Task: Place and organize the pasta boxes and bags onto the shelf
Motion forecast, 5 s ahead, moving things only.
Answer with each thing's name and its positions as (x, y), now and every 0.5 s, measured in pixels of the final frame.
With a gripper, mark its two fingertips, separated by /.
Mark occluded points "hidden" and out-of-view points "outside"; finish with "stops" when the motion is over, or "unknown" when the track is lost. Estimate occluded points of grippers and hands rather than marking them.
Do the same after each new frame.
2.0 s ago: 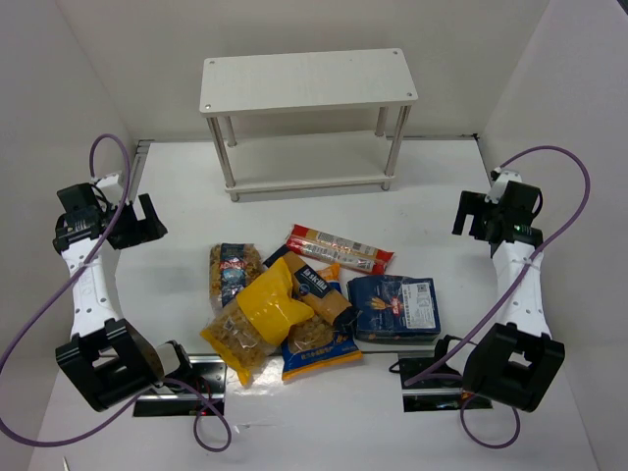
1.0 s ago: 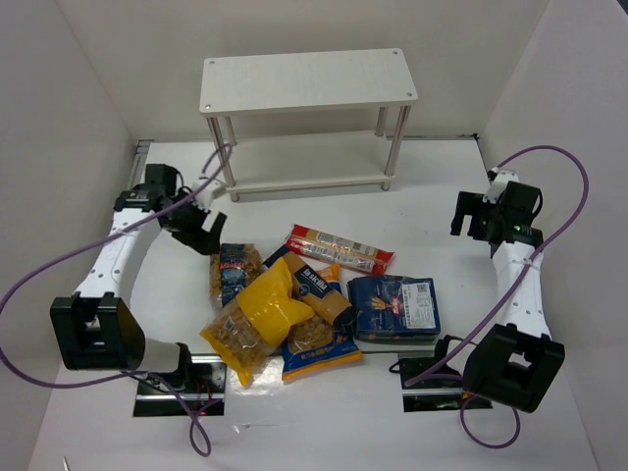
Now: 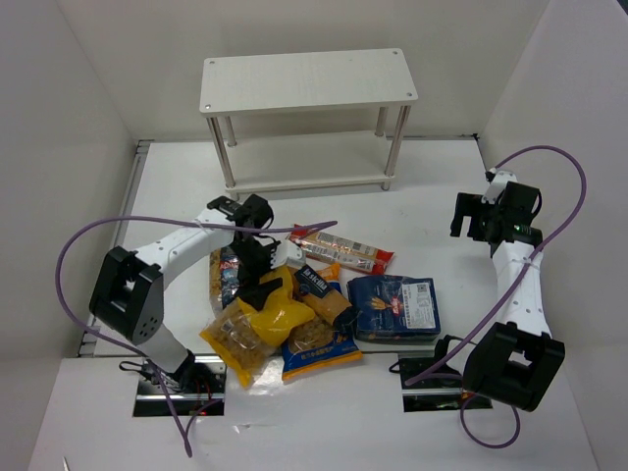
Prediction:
yellow pasta bag: (257, 322) (264, 313) (278, 272) (274, 254) (274, 232) (276, 212) (279, 209) (274, 204) (271, 202) (276, 199) (297, 200)
robot's left gripper: (263, 284)/(261, 310) (267, 305)/(267, 306) (270, 243)/(271, 245) (266, 243)/(266, 245) (264, 211)/(265, 212) (264, 198)/(265, 199) (266, 193)/(267, 194) (267, 184)/(268, 185) (267, 181)/(268, 182) (237, 162)/(260, 185) (213, 168)/(241, 190)
robot's right gripper: (452, 226)/(487, 229) (451, 225)/(485, 229) (441, 226)/(474, 226) (382, 234)/(404, 212) (343, 231)/(348, 204) (324, 230)/(320, 203) (305, 229)/(297, 204) (298, 222)/(290, 201) (288, 210)/(285, 201) (294, 205)/(293, 197) (307, 191)/(307, 182)

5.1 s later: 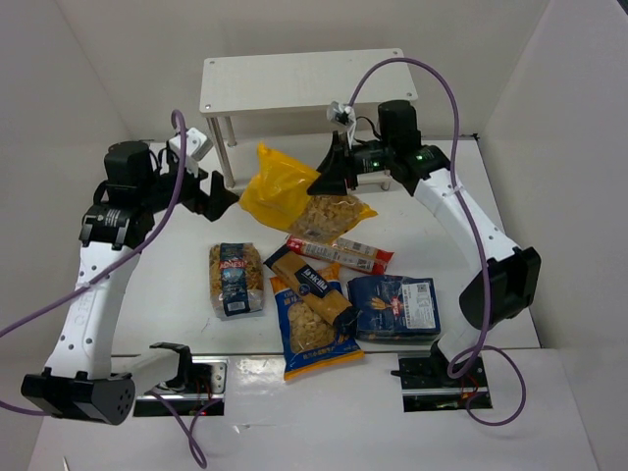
yellow pasta bag: (302, 200) (305, 234) (292, 261) (292, 260) (293, 259) (294, 252) (299, 243) (306, 228) (310, 190) (314, 146) (322, 88)
robot's left gripper: (210, 174)/(238, 196) (224, 194)/(244, 220) (211, 205)/(236, 229) (134, 221)/(174, 221) (130, 219)/(170, 218) (131, 218)/(172, 217) (133, 218)/(173, 217) (132, 219)/(173, 218) (131, 219)/(171, 218) (130, 220)/(171, 218) (126, 221)/(166, 219)
robot's right gripper: (307, 191)/(307, 182) (305, 190)/(305, 190) (298, 226)/(306, 195) (307, 272)/(313, 238) (306, 272)/(312, 238) (303, 272)/(307, 239) (311, 247)/(312, 244) (323, 217)/(324, 213) (333, 182)/(335, 179) (340, 140)/(343, 137) (348, 97)/(351, 93)

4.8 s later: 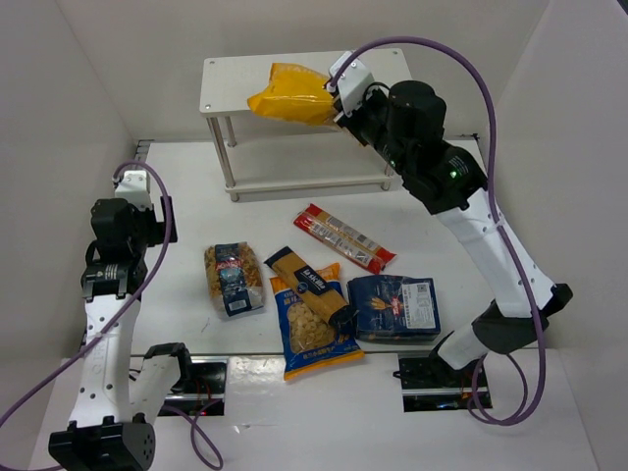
yellow pasta bag: (316, 100) (336, 60) (365, 25) (345, 67) (341, 64) (340, 63) (342, 65) (345, 67) stops
robot's left gripper: (128, 220)/(168, 218) (122, 222)/(163, 219) (121, 223)/(161, 219) (119, 224)/(160, 220) (120, 225)/(160, 220) (120, 225)/(160, 221) (122, 224)/(161, 221) (123, 224)/(162, 220) (124, 222)/(164, 219) (139, 221)/(178, 223) (142, 222)/(180, 225)
robot's right gripper: (349, 102)/(352, 98) (354, 78)/(357, 74) (400, 20)/(404, 17) (372, 55)/(375, 52) (365, 56)/(368, 53) (363, 58)/(367, 55) (361, 71)/(374, 59) (354, 88)/(379, 64) (363, 96)/(391, 68) (386, 126)/(412, 101) (406, 208)/(441, 199)

